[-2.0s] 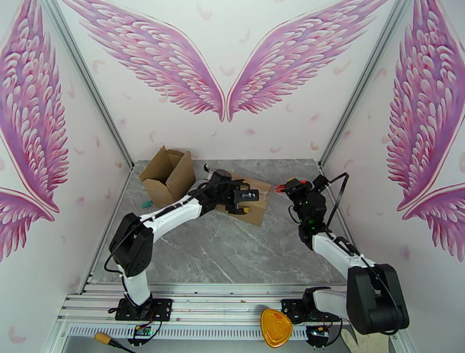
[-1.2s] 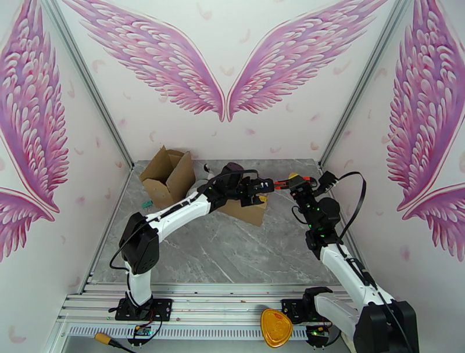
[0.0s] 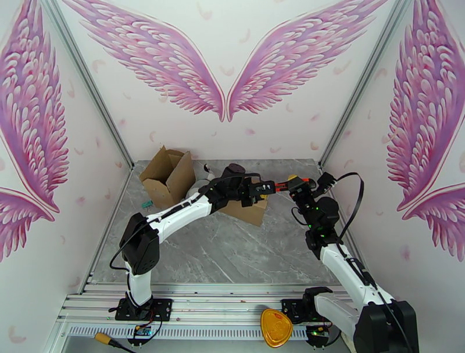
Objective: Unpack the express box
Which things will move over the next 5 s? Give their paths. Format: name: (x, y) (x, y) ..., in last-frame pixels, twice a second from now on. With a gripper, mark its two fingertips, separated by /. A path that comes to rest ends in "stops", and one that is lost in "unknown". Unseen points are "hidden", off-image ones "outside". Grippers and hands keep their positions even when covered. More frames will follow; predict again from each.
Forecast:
left gripper: (267, 197)/(264, 184) (266, 200)/(265, 188) (260, 207)/(259, 191) (257, 206)/(254, 184) (254, 210)/(253, 185) stops

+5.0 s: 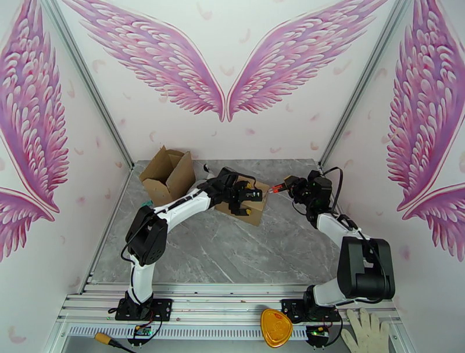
taped cardboard box: (242, 198) (243, 199) (245, 200) (246, 200) (246, 200) (247, 200) (248, 200) stops
red and black utility knife: (286, 186) (285, 188) (284, 190) (284, 192) (285, 193) (286, 194) stops
right gripper: (286, 189)/(285, 180) (285, 190)/(283, 182) (285, 193)/(282, 185) (284, 195)/(281, 187) (285, 195)/(281, 187) (287, 196)/(283, 188) (288, 198)/(285, 189) stops

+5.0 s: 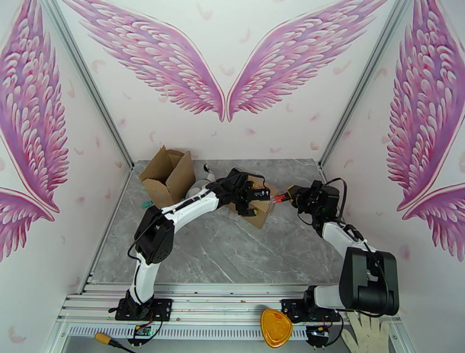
taped cardboard box: (251, 199) (251, 198) (251, 198) (252, 198) (255, 198) (257, 198) (261, 200) (264, 201) stops
red and black utility knife: (289, 195) (287, 195) (286, 192) (286, 193) (286, 195) (287, 198) (287, 204) (286, 210) (290, 208) (301, 213) (299, 215)
left gripper: (257, 212)/(257, 186) (255, 212)/(256, 186) (256, 212)/(256, 186) (256, 213)/(257, 187) (255, 214)/(258, 187) (254, 214)/(258, 188) (252, 208)/(255, 183) (248, 198)/(248, 174) (248, 195)/(245, 171) (243, 186)/(236, 166) (237, 173)/(228, 160)
right gripper: (291, 198)/(287, 190) (288, 198)/(285, 189) (287, 195)/(283, 186) (288, 196)/(284, 187) (287, 198)/(283, 189) (288, 200)/(283, 192) (288, 207)/(284, 198) (288, 213)/(283, 204) (293, 210)/(289, 200) (305, 214)/(301, 206) (302, 215)/(298, 208)

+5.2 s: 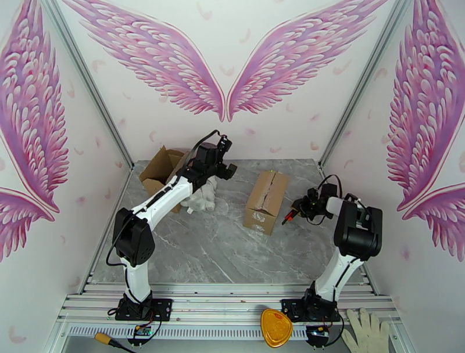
taped cardboard box: (266, 202) (266, 202) (266, 202) (265, 202) (255, 198) (254, 198) (254, 198) (253, 197) (255, 197) stops
left gripper: (235, 168)/(225, 158) (239, 169)/(230, 161) (243, 172)/(234, 165) (248, 181)/(244, 176) (250, 190)/(248, 186) (247, 189)/(246, 184) (248, 190)/(246, 186) (247, 190)/(246, 186) (248, 190)/(247, 186) stops
right gripper: (296, 213)/(292, 207) (296, 202)/(292, 197) (294, 191)/(290, 187) (279, 184)/(274, 180) (262, 179)/(257, 174) (255, 184)/(252, 180) (254, 190)/(251, 187) (253, 190)/(251, 187) (254, 192)/(252, 189) (257, 188)/(255, 185) (262, 184)/(260, 181)

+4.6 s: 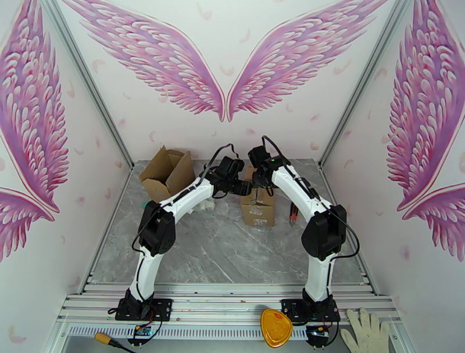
taped cardboard box: (258, 197) (258, 197) (259, 199) (260, 203) (259, 203) (258, 203) (257, 203) (253, 202) (250, 200) (246, 199) (244, 196)
striped plush doll: hidden hidden (262, 194) (262, 198) (261, 198) (260, 198) (259, 198) (255, 197) (251, 195) (248, 194) (246, 192)
left gripper: (251, 190)/(249, 185) (251, 190)/(250, 185) (253, 189)/(251, 184) (256, 187)/(255, 182) (262, 199)/(264, 195) (260, 201)/(261, 197) (257, 202)/(258, 198) (248, 198)/(250, 194) (236, 188)/(238, 184) (231, 182)/(232, 178) (228, 180)/(229, 176)
right gripper: (257, 187)/(255, 184) (264, 184)/(261, 180) (270, 184)/(267, 180) (275, 189)/(273, 184) stops

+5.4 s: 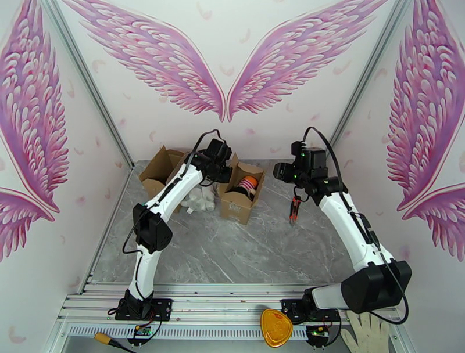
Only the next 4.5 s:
taped cardboard box: (241, 194) (244, 190) (247, 187) (250, 183) (249, 183) (251, 184) (247, 182) (244, 180) (247, 182) (242, 179)
striped plush doll: (244, 190) (246, 186) (248, 182) (251, 179) (251, 179) (253, 179) (249, 177) (246, 175) (249, 176) (243, 174)
left gripper: (228, 179)/(230, 175) (233, 180)/(234, 176) (237, 181)/(239, 177) (242, 182)/(244, 177) (240, 183)/(243, 178) (239, 183)/(241, 179) (236, 180)/(238, 175) (234, 177)/(236, 173) (235, 178)/(238, 174) (230, 173)/(232, 169)
right gripper: (277, 175)/(275, 171) (270, 174)/(268, 170) (264, 174)/(262, 169) (257, 173)/(255, 169) (261, 166)/(258, 161) (264, 161)/(262, 156) (258, 166)/(255, 161) (244, 185)/(241, 180) (239, 193)/(236, 188) (239, 192)/(236, 187)

